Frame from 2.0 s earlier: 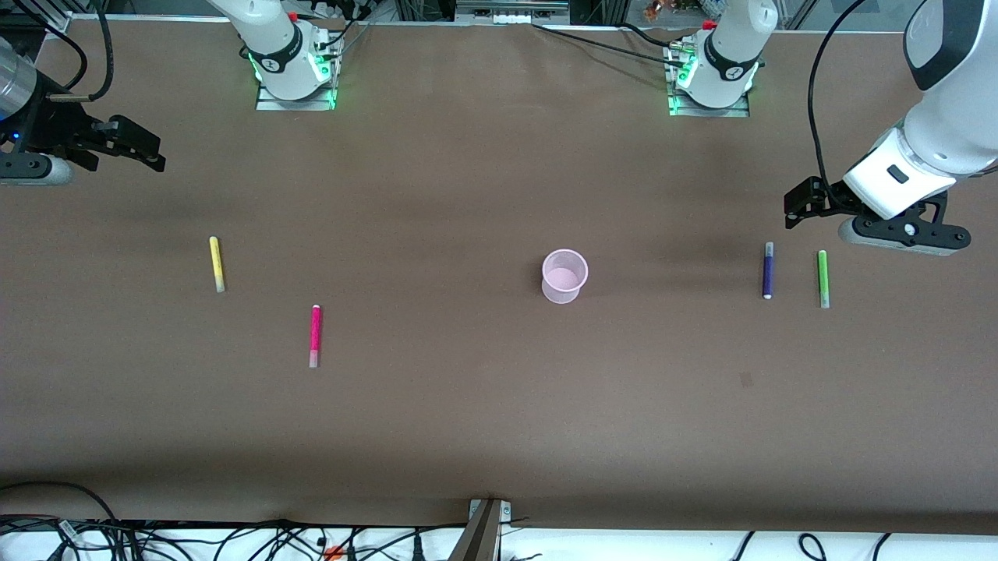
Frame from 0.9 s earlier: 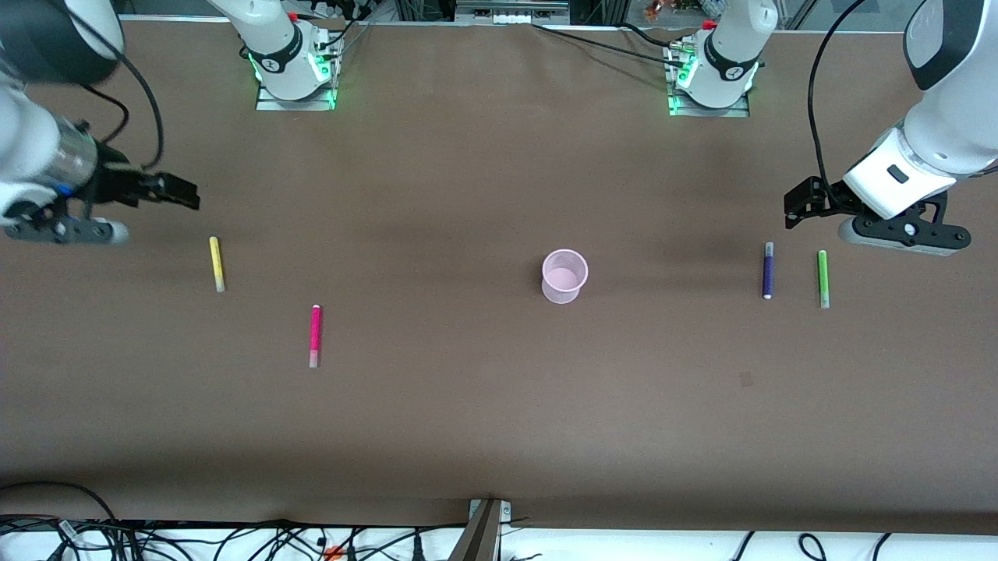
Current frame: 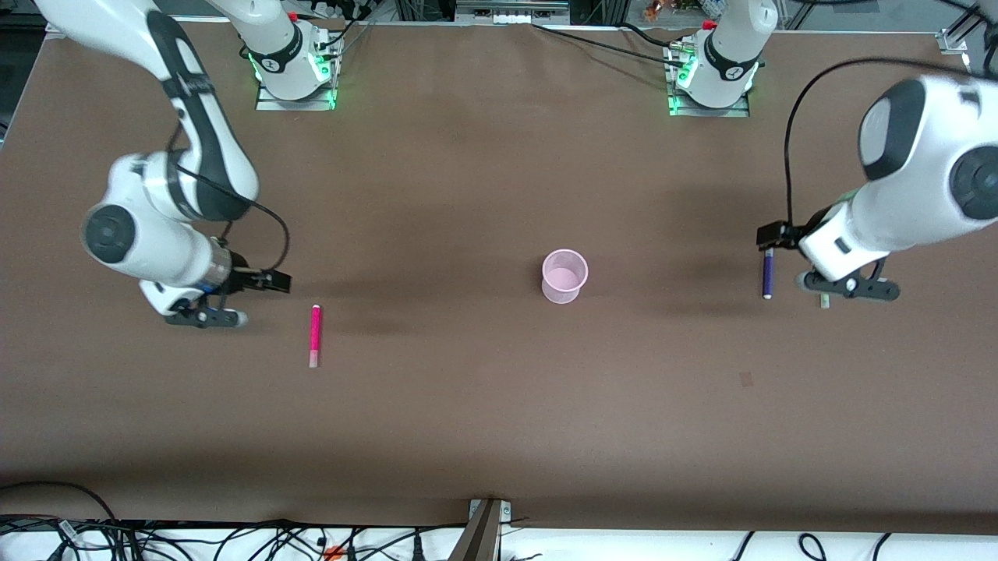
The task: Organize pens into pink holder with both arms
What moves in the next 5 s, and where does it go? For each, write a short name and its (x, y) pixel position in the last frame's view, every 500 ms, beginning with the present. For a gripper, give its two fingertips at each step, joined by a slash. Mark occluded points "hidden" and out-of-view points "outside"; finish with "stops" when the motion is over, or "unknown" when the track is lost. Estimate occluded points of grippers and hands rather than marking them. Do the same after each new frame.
pink pen: (315, 337) (315, 337) (314, 337) (311, 338) (322, 321) (339, 295) (366, 275) (423, 269) (498, 261) (557, 251) (559, 261)
purple pen: (767, 270) (767, 270) (767, 270) (767, 270) (771, 270) (776, 271) (783, 271) (787, 268) (772, 260) (747, 253) (712, 261)
robot's left gripper: (763, 244)/(815, 252) (753, 278)/(800, 285) (746, 271)/(787, 280) (742, 277)/(780, 285) (754, 284)/(765, 286) (760, 287)/(768, 289) (780, 289)/(788, 291) (777, 285)/(785, 288) (761, 270)/(766, 276) (735, 259)/(737, 267) (686, 263)/(685, 273)
robot's right gripper: (238, 284)/(281, 286) (296, 312)/(333, 314) (306, 314)/(329, 316) (309, 317)/(316, 317) (314, 303)/(321, 304) (329, 270)/(335, 273) (364, 250)/(368, 254) (419, 246)/(422, 252) (514, 238)/(515, 246) (563, 230)/(564, 238) (569, 235)/(570, 243)

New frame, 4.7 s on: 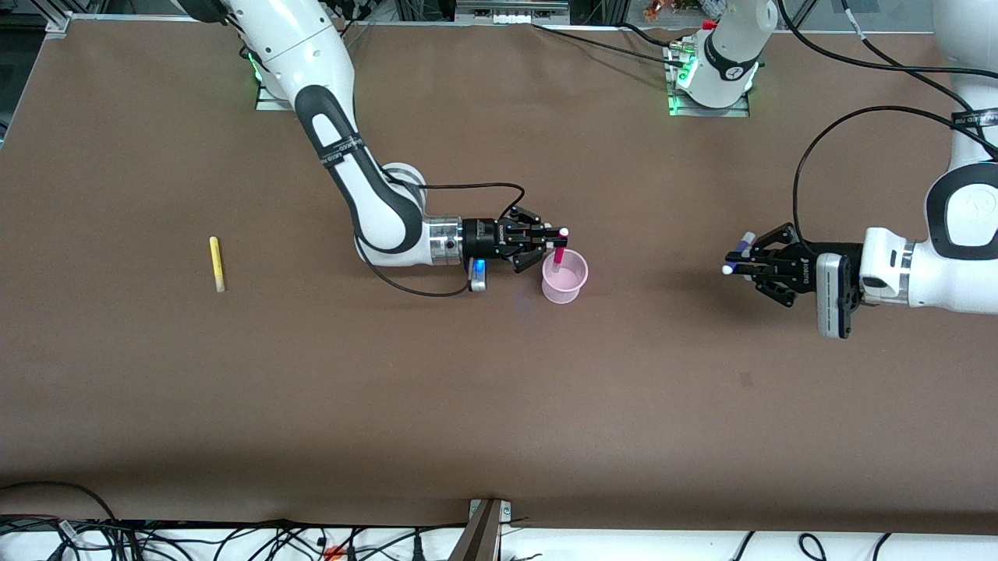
pink pen: (558, 254) (559, 264) (560, 274) (560, 276) (557, 277) (557, 270) (557, 264) (562, 265) (570, 268) stops
purple pen: (738, 254) (700, 264) (663, 274) (595, 288) (569, 279) (562, 277) stops
robot's left gripper: (726, 257)/(727, 267) (682, 269)/(681, 279) (660, 266)/(657, 276) (584, 286)/(583, 297) (558, 272)/(556, 281) (557, 258)/(554, 271) (584, 245)/(573, 292) (677, 230)/(670, 280) (751, 218)/(772, 264) (782, 202)/(830, 239) (782, 176)/(844, 192)
robot's right gripper: (565, 233)/(566, 240) (569, 240)/(570, 250) (555, 240)/(560, 275) (477, 262)/(492, 290) (389, 276)/(412, 297) (321, 275)/(360, 283) (257, 288)/(307, 287) (206, 270)/(259, 269) (148, 220)/(206, 218) (116, 183)/(176, 181) (116, 168)/(178, 165)

